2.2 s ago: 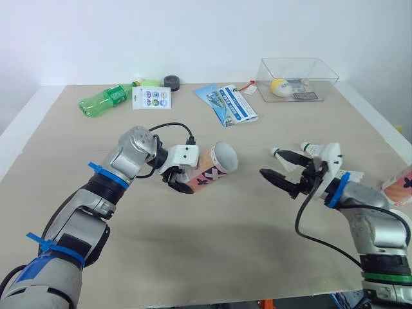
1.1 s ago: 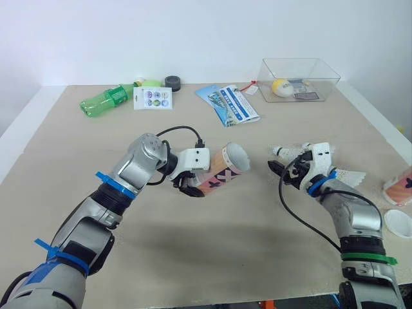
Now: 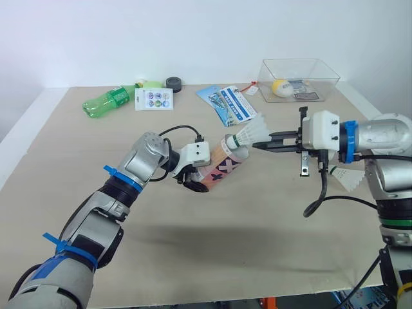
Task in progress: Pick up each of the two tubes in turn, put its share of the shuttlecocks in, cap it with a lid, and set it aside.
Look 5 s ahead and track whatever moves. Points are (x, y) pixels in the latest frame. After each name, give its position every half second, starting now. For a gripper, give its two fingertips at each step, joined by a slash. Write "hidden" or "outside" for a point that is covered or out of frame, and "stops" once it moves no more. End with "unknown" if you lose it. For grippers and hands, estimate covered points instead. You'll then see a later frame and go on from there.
pink and orange patterned tube: (220, 163) (220, 162) (225, 165) (226, 165) (227, 166) stops
white shuttlecock: (347, 177) (347, 177) (347, 177) (348, 177) (348, 176) (349, 176) (341, 175) (333, 175) (329, 174) stops
white shuttlecock: (320, 152) (320, 152) (322, 152) (322, 152) (322, 152) (322, 152) (319, 152) (317, 153) (315, 153) (315, 153) (312, 153)
left gripper: (209, 191)/(211, 164) (210, 191)/(211, 164) (212, 191)/(216, 164) (213, 192)/(217, 165) (214, 192)/(217, 165) stops
right gripper: (252, 145)/(261, 136) (243, 169)/(239, 133) (323, 158)/(342, 152) (330, 165)/(353, 161) (338, 173)/(364, 169) (345, 181)/(375, 178) (341, 182)/(369, 178) (336, 182)/(364, 178) (326, 182)/(352, 177) (308, 179)/(332, 175) (310, 177)/(325, 175)

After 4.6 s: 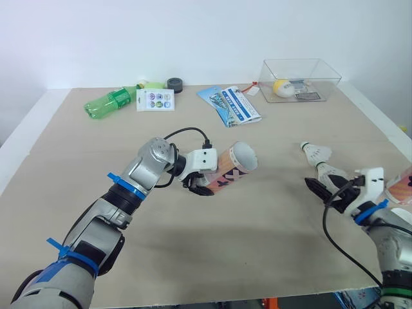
pink and orange patterned tube: (229, 168) (229, 168) (228, 167) (230, 166) (237, 166) (238, 166) (238, 166) (238, 166) (236, 166) stops
white shuttlecock: (330, 174) (327, 172) (332, 153) (310, 129) (258, 141) (250, 151) (251, 154) (252, 155) (250, 154) (249, 153) (247, 151)
white shuttlecock: (315, 153) (311, 153) (306, 152) (308, 153) (316, 156) (316, 156) (314, 154) (312, 153) (311, 153) (315, 147) (296, 125)
round white lid: (402, 223) (402, 223) (401, 220) (403, 220) (411, 226) (410, 226) (409, 224) (409, 222) (407, 221) (405, 219) (404, 218)
left gripper: (214, 194)/(218, 167) (215, 194)/(219, 167) (215, 194)/(218, 167) (218, 195)/(222, 167) (226, 196)/(229, 168) (225, 195)/(229, 168) (225, 193)/(228, 166) (224, 192)/(228, 165) (223, 192)/(226, 165) stops
right gripper: (305, 178)/(328, 174) (311, 176)/(324, 175) (323, 159)/(331, 158) (306, 141)/(314, 135) (258, 154)/(261, 139) (270, 148)/(278, 126) (282, 152)/(308, 139) (282, 157)/(312, 153) (285, 153)/(314, 150) (302, 149)/(316, 147) (295, 134)/(302, 129)

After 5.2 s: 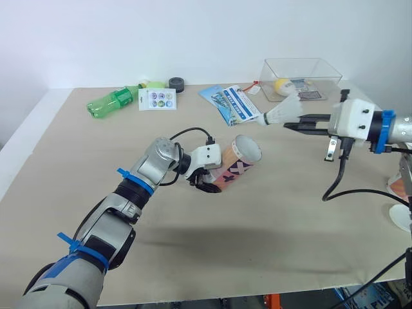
pink and orange patterned tube: (233, 164) (234, 162) (235, 163) (239, 166) (240, 167) (240, 165) (239, 164) (238, 162) (241, 167) (247, 177) (253, 182)
white shuttlecock: (282, 112) (257, 136) (247, 149) (253, 155) (254, 156) (252, 154) (250, 151) (247, 148) (248, 155) (252, 168) (259, 174)
left gripper: (222, 191)/(224, 164) (223, 191)/(225, 164) (224, 191)/(226, 164) (223, 191)/(228, 165) (225, 192)/(229, 166) (226, 191)/(230, 165) (228, 190)/(231, 164) (231, 190)/(231, 163) (237, 194)/(236, 166) (246, 202)/(243, 173) (253, 208)/(249, 178)
right gripper: (283, 126)/(291, 118) (261, 149)/(270, 140) (270, 145)/(276, 108) (252, 140)/(253, 134) (252, 147)/(252, 144) (262, 142)/(262, 138) (268, 137)/(268, 133) (274, 132)/(274, 127) (296, 145)/(304, 138) (328, 172)/(348, 160) (381, 207)/(406, 196)

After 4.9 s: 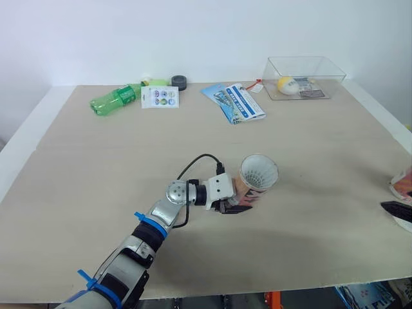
pink and orange patterned tube: (252, 182) (254, 185) (253, 185) (252, 179) (246, 169) (240, 161) stops
white shuttlecock: (258, 173) (260, 176) (259, 176) (257, 170) (250, 158) (244, 148) hidden hidden hidden hidden hidden
round white lid: (407, 218) (406, 215) (404, 213) (377, 203) (315, 164) (260, 134) (245, 134) (245, 139) stops
left gripper: (253, 207)/(248, 177) (255, 211)/(250, 180) (254, 211)/(249, 180) (252, 205)/(247, 175) (247, 194)/(242, 165) (242, 186)/(236, 158) stops
right gripper: (380, 204)/(407, 193) (382, 220)/(405, 208) (383, 225)/(394, 220) (369, 212)/(376, 207) (316, 175)/(318, 171) (268, 147)/(267, 143) (255, 148)/(253, 143) (256, 152)/(254, 148) stops

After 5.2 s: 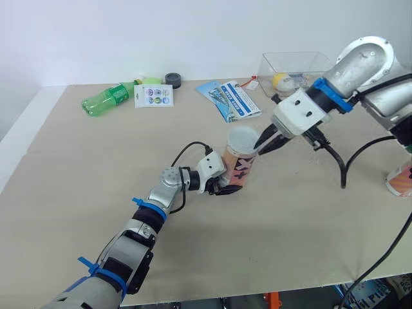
pink and orange patterned tube: (240, 160) (240, 161) (241, 162) (239, 162) (237, 162) (236, 162) (235, 163) (234, 164) (232, 165) (235, 165) (236, 167)
round white lid: (244, 140) (244, 141) (244, 142) (242, 142) (241, 143) (239, 144) (238, 145) (236, 146) (234, 147) (238, 147) (239, 148)
right gripper: (258, 154)/(254, 149) (249, 131)/(244, 122) (238, 129)/(237, 123) (233, 142)/(233, 138) (231, 143)/(231, 139) (231, 144)/(231, 141) (230, 146)/(229, 142) (226, 148)/(225, 144) (222, 149)/(222, 146) (230, 145)/(228, 137) (255, 163)/(260, 144)

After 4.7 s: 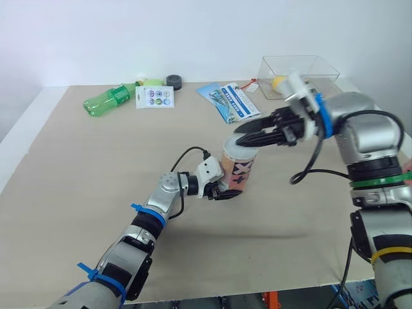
pink and orange patterned tube: (238, 165) (234, 167) (228, 168) (224, 168) (218, 171) (213, 172) (218, 169) (261, 154) (363, 158) (364, 161) (360, 157)
round white lid: (241, 147) (238, 148) (232, 149) (227, 149) (221, 152) (215, 154) (219, 151) (268, 136) (376, 138) (385, 140) (379, 138)
left gripper: (243, 192)/(236, 163) (239, 195)/(230, 164) (222, 191)/(216, 163) (208, 193)/(199, 164) (203, 197)/(194, 170) (201, 200)/(192, 173) (200, 201)/(190, 173) (205, 202)/(196, 172) (218, 202)/(210, 172) (221, 203)/(213, 173) (217, 201)/(209, 172)
right gripper: (236, 142)/(233, 131) (256, 176)/(263, 154) (231, 200)/(238, 176) (223, 197)/(230, 173) (214, 196)/(223, 171) (202, 198)/(211, 172) (200, 192)/(211, 170) (236, 173)/(254, 156) (333, 167)/(364, 162) (328, 175)/(364, 169) (282, 209)/(306, 194)

